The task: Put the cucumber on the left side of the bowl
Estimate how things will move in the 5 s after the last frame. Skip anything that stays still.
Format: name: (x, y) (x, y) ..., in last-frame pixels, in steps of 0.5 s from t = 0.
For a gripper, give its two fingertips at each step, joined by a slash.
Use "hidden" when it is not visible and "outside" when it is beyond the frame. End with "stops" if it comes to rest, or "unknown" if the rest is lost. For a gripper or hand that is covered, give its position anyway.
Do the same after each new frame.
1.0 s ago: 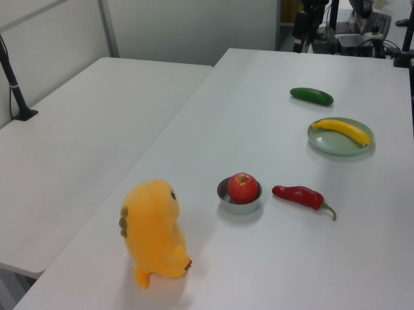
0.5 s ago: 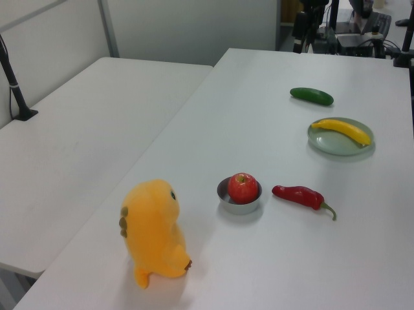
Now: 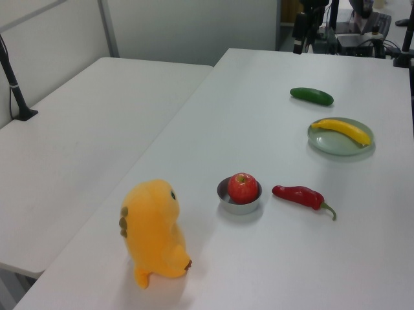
green cucumber: (312, 96) (312, 96) (312, 96) (312, 96) (312, 96) (312, 96) (312, 96) (312, 96) (313, 95) (312, 93) (305, 79)
gripper: (309, 45)/(297, 54) (309, 52)/(298, 62) (310, 65)/(300, 76) (316, 70)/(307, 82) (319, 59)/(311, 71) (319, 62)/(308, 74) (325, 75)/(313, 87) (325, 86)/(314, 98) (323, 95)/(317, 102) (322, 95)/(317, 102) (314, 81)/(309, 87)

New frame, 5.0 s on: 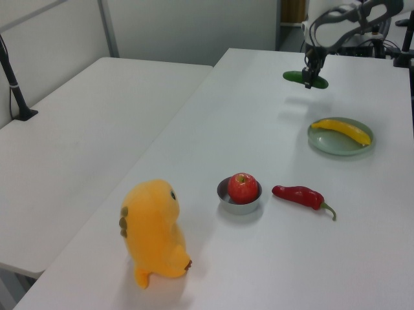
green cucumber: (305, 79) (290, 69) (262, 90) (234, 126) (218, 159) (215, 182) (215, 191) (204, 229) (207, 233) (222, 222) (215, 228)
gripper: (315, 81)/(309, 88) (300, 71)/(296, 78) (273, 95)/(267, 101) (242, 132)/(236, 139) (225, 166)/(219, 173) (224, 188)/(218, 196) (226, 188)/(218, 197) (228, 185)/(217, 197) (232, 163)/(218, 176) (255, 115)/(239, 127) (292, 69)/(274, 80)

